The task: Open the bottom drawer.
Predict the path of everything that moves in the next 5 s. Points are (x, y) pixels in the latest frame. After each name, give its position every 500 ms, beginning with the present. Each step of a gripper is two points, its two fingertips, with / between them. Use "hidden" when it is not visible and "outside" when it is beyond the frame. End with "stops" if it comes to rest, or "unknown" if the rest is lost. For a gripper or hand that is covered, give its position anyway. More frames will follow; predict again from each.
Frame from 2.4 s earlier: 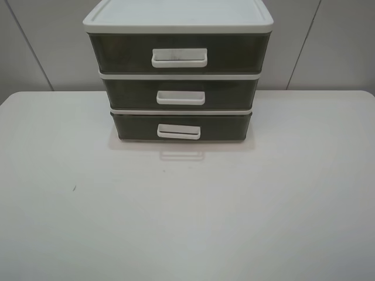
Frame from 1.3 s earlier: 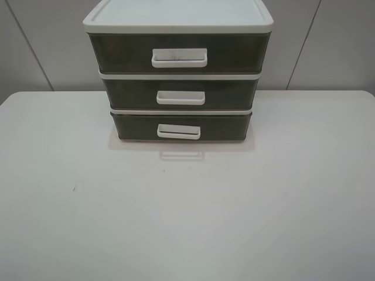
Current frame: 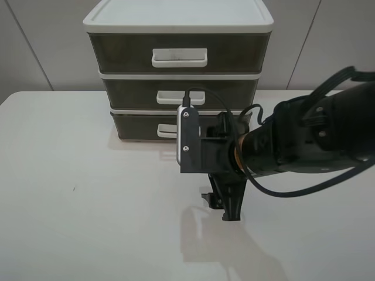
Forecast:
black robot gripper: (202, 135)/(202, 195) (188, 127)/(192, 180) (186, 120)/(190, 168) (187, 119)/(187, 166) (188, 119)/(185, 164) (187, 118)/(182, 162) (184, 117)/(179, 159) (181, 118)/(177, 155) (180, 123)/(178, 145) (180, 130)/(179, 138) (178, 132)/(178, 140)

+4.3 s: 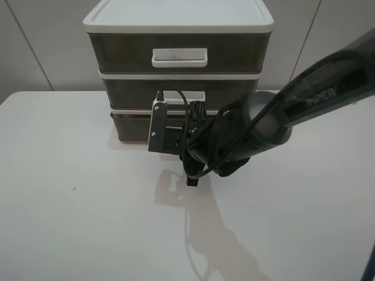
translucent brown drawer with white handle: (181, 126) (180, 127) (179, 129) (180, 133) (181, 138) (180, 141) (179, 144) (180, 146) stops
black robot gripper: (181, 129)/(180, 138) (179, 131)/(178, 139) (177, 134)/(177, 141) (180, 143)/(179, 150) (181, 153)/(181, 160) (178, 158)/(178, 166) (177, 163)/(177, 171) (179, 166)/(179, 175) (184, 155)/(181, 174) (192, 135)/(182, 171) (198, 120)/(183, 169)

